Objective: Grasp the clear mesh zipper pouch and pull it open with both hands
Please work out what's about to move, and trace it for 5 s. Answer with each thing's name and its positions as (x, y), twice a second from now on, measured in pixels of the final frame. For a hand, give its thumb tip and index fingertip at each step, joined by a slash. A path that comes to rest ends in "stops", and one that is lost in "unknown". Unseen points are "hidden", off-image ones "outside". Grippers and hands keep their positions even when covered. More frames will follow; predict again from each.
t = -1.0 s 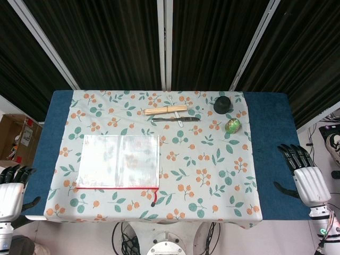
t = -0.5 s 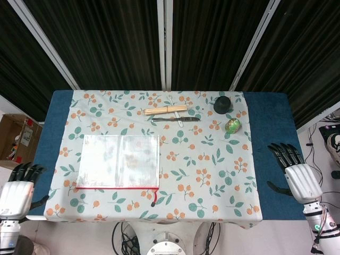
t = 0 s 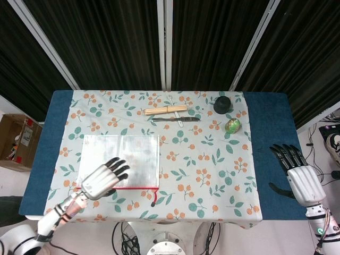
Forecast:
clear mesh pouch with red zipper: (119, 162) (119, 162) (119, 162) (119, 162) (119, 162) (116, 159) (113, 158) (112, 158) (112, 158) (113, 157) (118, 155)
left robot hand: (116, 190)/(128, 176) (140, 196)/(154, 185) (150, 200)/(164, 189) (155, 199)/(167, 189) (158, 194)/(167, 186) (151, 182)/(155, 181) (143, 174)/(145, 177) (139, 172)/(141, 175) (139, 172)/(141, 175) (137, 169)/(139, 174) (128, 167)/(127, 171)
right robot hand: (269, 183)/(270, 147) (275, 185)/(278, 149) (277, 186)/(281, 150) (277, 185)/(281, 149) (276, 183)/(280, 147) (235, 177)/(225, 146) (182, 175)/(166, 154) (149, 172)/(137, 160) (141, 172)/(133, 162) (137, 167)/(132, 161) (137, 157)/(135, 155)

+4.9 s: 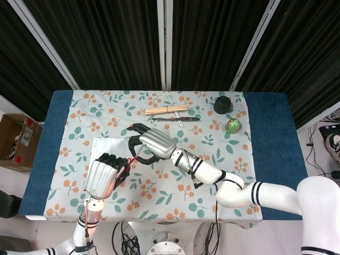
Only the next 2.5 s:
clear mesh pouch with red zipper: (116, 156) (124, 151) (131, 149) (140, 147) (140, 147) (148, 159)
left robot hand: (129, 167)/(128, 171) (124, 166)/(123, 169) (115, 168)/(113, 171) (99, 166)/(97, 167) (94, 167)/(92, 167) (88, 175)/(86, 146)
right robot hand: (137, 158)/(134, 156) (141, 152)/(140, 150) (151, 146)/(150, 144) (169, 145)/(167, 142) (171, 145)/(169, 143) (180, 168)/(178, 166)

